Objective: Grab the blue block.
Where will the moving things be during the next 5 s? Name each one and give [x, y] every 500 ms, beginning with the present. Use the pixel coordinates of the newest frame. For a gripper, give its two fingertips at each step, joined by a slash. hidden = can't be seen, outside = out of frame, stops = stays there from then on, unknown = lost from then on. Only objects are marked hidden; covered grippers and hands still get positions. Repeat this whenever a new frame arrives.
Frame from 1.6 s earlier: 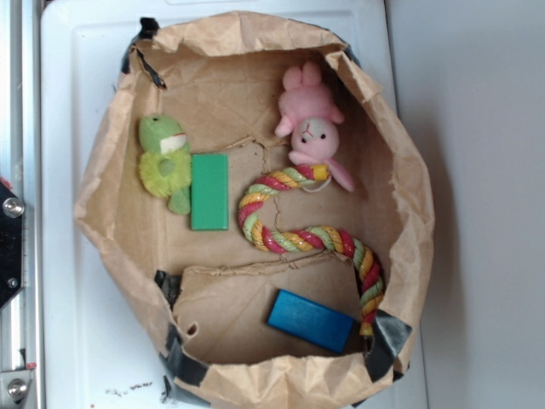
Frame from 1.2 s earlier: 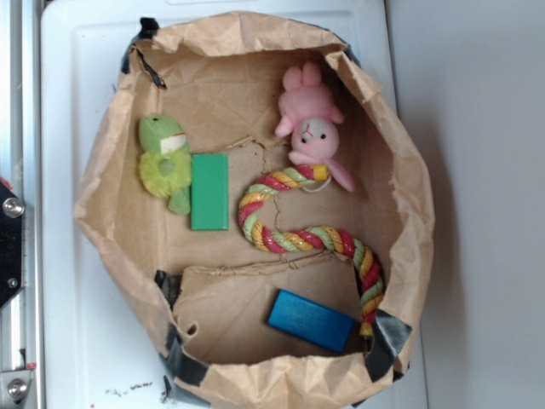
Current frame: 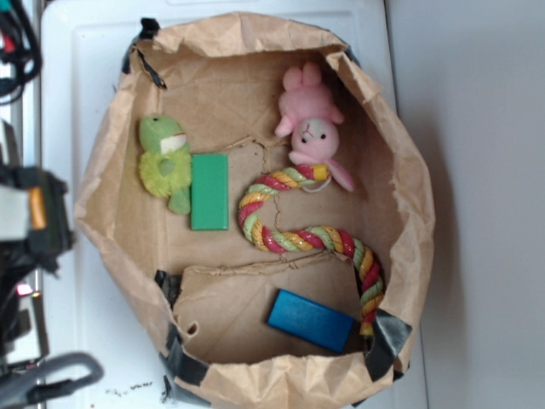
black robot gripper: [17, 158]/[17, 294] [77, 158]/[76, 294] [138, 158]/[134, 294] [167, 160]/[162, 293] [176, 165]/[169, 292] [183, 169]/[175, 292] [186, 170]/[177, 292] [186, 170]/[177, 292] [213, 175]/[204, 297] [275, 182]/[266, 303] [308, 185]/[300, 304]

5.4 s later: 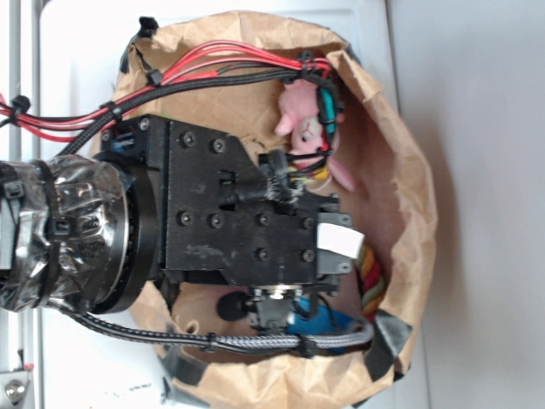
black robot gripper: [294, 192]/[285, 301] [265, 208]/[256, 316] [278, 228]/[268, 331] [294, 245]/[282, 343] [297, 249]/[284, 347] [300, 242]/[288, 341] [313, 198]/[302, 305] [290, 176]/[277, 302] [291, 180]/[281, 300] [291, 202]/[271, 314] [298, 207]/[265, 318]

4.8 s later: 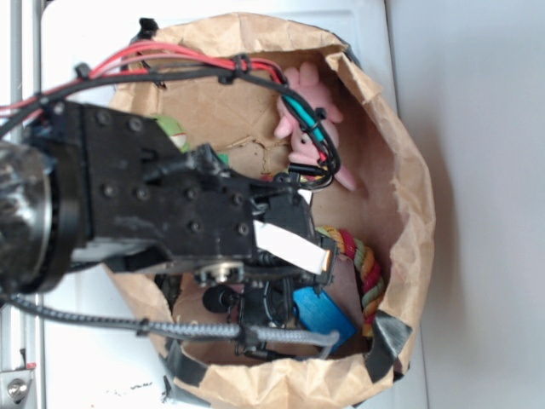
black robot gripper: [296, 206]/[266, 317] [300, 209]/[265, 319] [308, 219]/[261, 323] [320, 236]/[258, 330] [340, 251]/[274, 341] [338, 260]/[279, 348] [336, 268]/[284, 354] [338, 272]/[293, 351] [341, 291]/[308, 340] [339, 295]/[310, 336] [333, 292]/[307, 331]

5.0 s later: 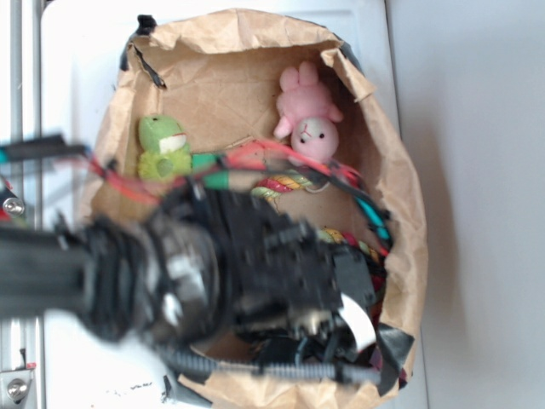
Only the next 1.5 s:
blue rectangular block: hidden [312, 268] [285, 227] [270, 171]
black robot gripper: [333, 292]/[307, 331] [327, 255]/[303, 297] [300, 204]/[276, 253] [284, 145]/[260, 201]

